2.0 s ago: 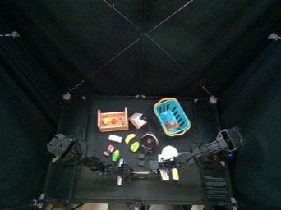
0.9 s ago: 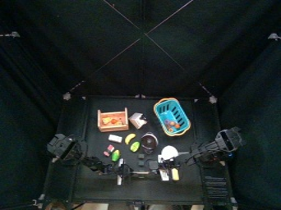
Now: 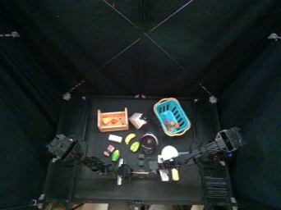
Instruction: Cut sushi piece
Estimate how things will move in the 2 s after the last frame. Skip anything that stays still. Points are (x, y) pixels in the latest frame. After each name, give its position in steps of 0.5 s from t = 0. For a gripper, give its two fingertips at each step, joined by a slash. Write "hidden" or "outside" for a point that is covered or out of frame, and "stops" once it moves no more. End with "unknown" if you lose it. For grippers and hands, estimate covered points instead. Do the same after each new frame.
dark green sushi piece: (141, 175) (141, 176) (141, 178) (141, 180) (141, 182)
right gripper: (148, 171)/(148, 173) (146, 172)/(147, 174) (145, 173)/(146, 175) (145, 175)/(146, 177) (145, 177)/(146, 178)

